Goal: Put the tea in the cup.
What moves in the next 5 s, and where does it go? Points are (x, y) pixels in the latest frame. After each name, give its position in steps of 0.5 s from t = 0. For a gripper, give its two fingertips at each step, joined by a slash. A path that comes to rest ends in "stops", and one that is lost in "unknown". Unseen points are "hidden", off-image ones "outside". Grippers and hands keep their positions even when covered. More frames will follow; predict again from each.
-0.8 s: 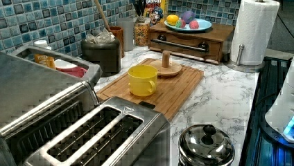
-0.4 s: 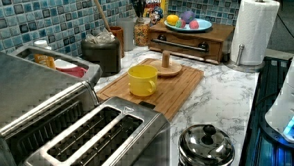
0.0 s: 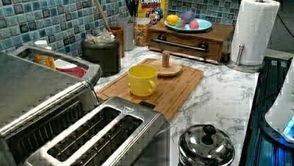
tea bag: (132, 20) (137, 35) (141, 49) (143, 61) hidden hidden hidden hidden hidden hidden hidden
black robot gripper: (132, 17)/(135, 17) (137, 33)/(139, 31) (140, 47)/(143, 45) (142, 59)/(146, 57) (137, 61)/(147, 56) (130, 60)/(147, 52) stops

